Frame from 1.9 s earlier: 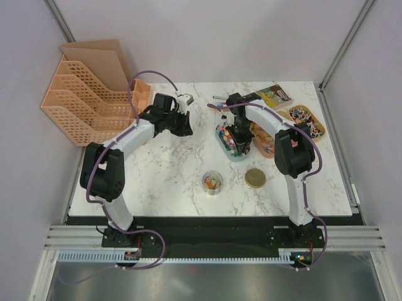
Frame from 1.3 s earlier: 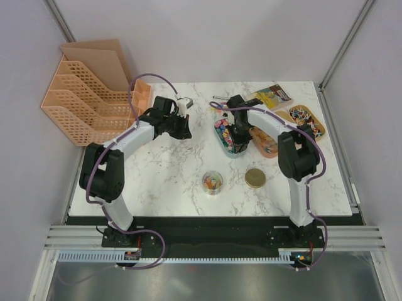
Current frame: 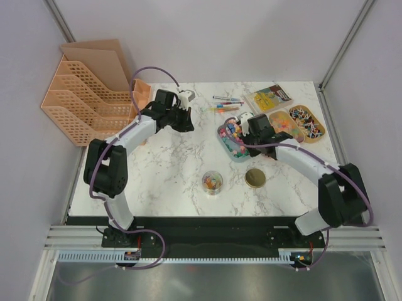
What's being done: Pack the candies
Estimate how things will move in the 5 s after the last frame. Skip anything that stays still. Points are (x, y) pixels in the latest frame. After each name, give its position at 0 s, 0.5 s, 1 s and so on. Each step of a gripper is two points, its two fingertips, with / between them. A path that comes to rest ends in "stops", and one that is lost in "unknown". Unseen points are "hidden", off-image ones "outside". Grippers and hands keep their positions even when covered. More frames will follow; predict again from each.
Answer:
metal scoop: (242, 137) (249, 156) (248, 178) (238, 180) (228, 179) (225, 180) (224, 178) (250, 174) (278, 172) (300, 171) (310, 171)
robot's left gripper: (194, 129)/(194, 129) (177, 125)/(182, 127) (161, 131)/(175, 136) (155, 135)/(174, 142) (154, 132)/(173, 139) (153, 132)/(172, 138) (156, 133)/(174, 138) (151, 132)/(170, 136) (148, 128)/(167, 131) (149, 125)/(168, 128) (147, 124)/(167, 128)
robot's right gripper: (249, 149)/(251, 148) (263, 161)/(264, 160) (266, 178)/(266, 176) (259, 172)/(258, 170) (254, 170)/(254, 169) (253, 167)/(252, 165) (252, 163)/(252, 162) (276, 171)/(275, 169) (299, 182)/(299, 180) (314, 183)/(316, 182) (310, 188)/(322, 184)

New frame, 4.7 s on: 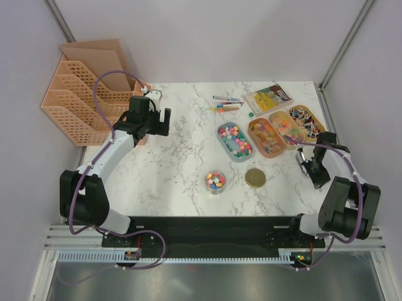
gold jar lid: (255, 178) (255, 178) (255, 178) (255, 178) (255, 177) (254, 174) (236, 174) (218, 181) (213, 180) (212, 177) (211, 176)
robot's left gripper: (148, 124)/(168, 128) (146, 125)/(166, 128) (145, 125)/(165, 128) (147, 132)/(167, 135) (148, 135)/(168, 138) (149, 136)/(168, 139) (145, 147)/(164, 150) (137, 142)/(157, 143) stops
robot's right gripper: (317, 187)/(318, 186) (310, 182)/(326, 177) (284, 181)/(288, 160) (263, 187)/(258, 168) (259, 186)/(253, 167) (258, 186)/(252, 169) (236, 178)/(228, 159) (222, 190)/(212, 172) (220, 187)/(211, 170) (218, 185)/(209, 165) (219, 185)/(210, 165)

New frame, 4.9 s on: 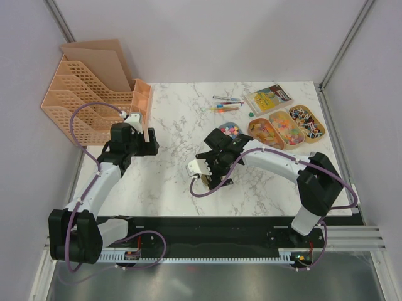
clear glass jar: (212, 179) (212, 179) (212, 179) (212, 179) (212, 179) (212, 179) (212, 179) (212, 179) (215, 182) (219, 186) (231, 184)
gold jar lid: (211, 176) (212, 177) (212, 177) (212, 177) (212, 177) (212, 177) (212, 177) (212, 177) (215, 180) (219, 184) (231, 182)
robot's left gripper: (139, 145)/(157, 145) (139, 145)/(157, 145) (138, 145)/(157, 145) (138, 145)/(156, 145) (138, 147)/(156, 146) (138, 147)/(156, 147) (168, 154)/(176, 173) (192, 172)/(190, 192) (207, 169)/(202, 189) (217, 175)/(212, 194) (230, 174)/(228, 193)
robot's right gripper: (219, 185)/(210, 165) (217, 177)/(214, 169) (215, 179)/(215, 179) (214, 176)/(214, 176) (212, 171)/(212, 171) (216, 176)/(216, 176) (227, 166)/(229, 141) (235, 172)/(239, 148) (233, 174)/(236, 150) (238, 173)/(241, 148) (243, 177)/(247, 152)

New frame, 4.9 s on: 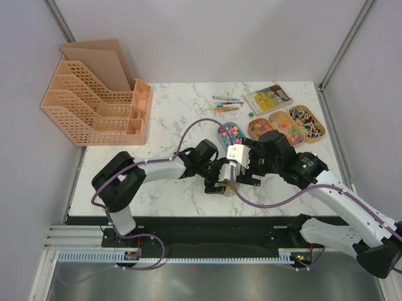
clear glass jar: (229, 184) (235, 183) (236, 183) (237, 183) (237, 183) (237, 182) stops
gold jar lid: (230, 182) (235, 181) (236, 181) (237, 181) (237, 181) (238, 181) stops
robot's left gripper: (227, 174)/(224, 193) (226, 177)/(228, 196) (231, 176)/(234, 195) (236, 177)/(239, 194) (236, 177)/(239, 194) (237, 177)/(239, 194) (238, 176)/(240, 194) stops
robot's right gripper: (242, 176)/(245, 151) (250, 185)/(250, 161) (257, 188)/(252, 168) (257, 191)/(249, 172) (251, 185)/(242, 167) (248, 187)/(240, 170) (257, 195)/(248, 175) (263, 207)/(256, 187) (251, 185)/(246, 166) (249, 185)/(242, 167) (249, 187)/(243, 168)

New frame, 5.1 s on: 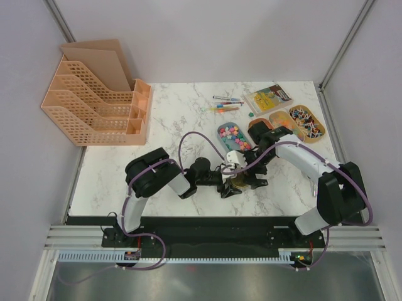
robot's right gripper: (252, 189)/(245, 170) (259, 208)/(254, 188) (254, 186)/(253, 166) (247, 178)/(244, 160) (248, 185)/(244, 167) (258, 206)/(254, 187) (256, 185)/(254, 164) (250, 181)/(243, 162) (246, 184)/(236, 165) stops

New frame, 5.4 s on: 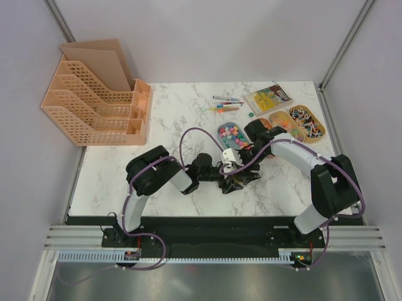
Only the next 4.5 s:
robot's left gripper: (239, 170)/(242, 187) (239, 170)/(242, 187) (239, 170)/(242, 187) (239, 170)/(242, 186) (239, 169)/(242, 185) (239, 168)/(242, 185) (240, 168)/(243, 185) (240, 168)/(243, 184) (240, 165)/(244, 183) (225, 171)/(231, 188)
robot's right gripper: (243, 181)/(238, 166) (241, 183)/(239, 166) (240, 182)/(241, 165) (240, 182)/(243, 165) (240, 180)/(243, 163) (242, 181)/(246, 163) (248, 182)/(253, 163) (264, 185)/(267, 166) (249, 175)/(249, 167) (247, 168)/(249, 159)

